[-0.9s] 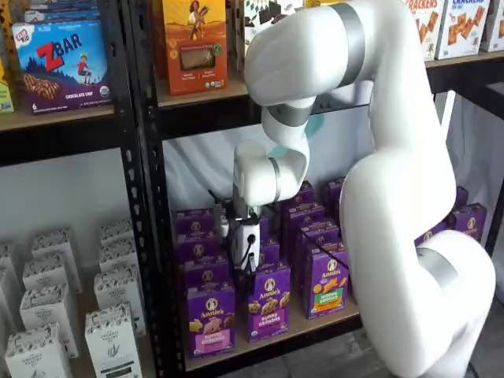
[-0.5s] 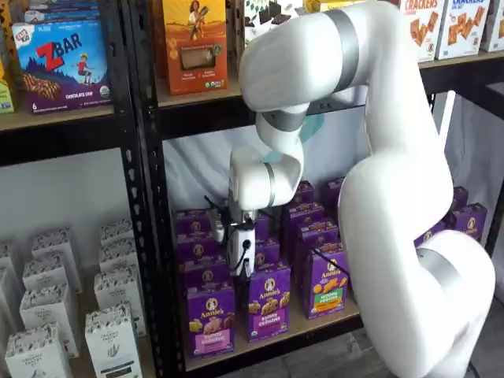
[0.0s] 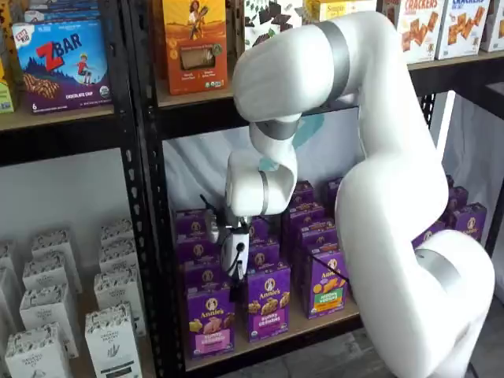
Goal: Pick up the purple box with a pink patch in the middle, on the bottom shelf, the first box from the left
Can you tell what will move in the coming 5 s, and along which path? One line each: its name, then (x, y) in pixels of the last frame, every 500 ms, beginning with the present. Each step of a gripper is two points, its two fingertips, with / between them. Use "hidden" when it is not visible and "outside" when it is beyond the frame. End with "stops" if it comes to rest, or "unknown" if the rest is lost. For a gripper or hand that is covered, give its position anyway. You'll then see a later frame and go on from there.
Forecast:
robot gripper: (235, 302)/(232, 286) (229, 300)/(227, 285) (227, 307)/(224, 291) (224, 314)/(222, 297) (223, 317)/(220, 301) (222, 318)/(220, 303) (222, 318)/(219, 304) (221, 318)/(218, 306) stops

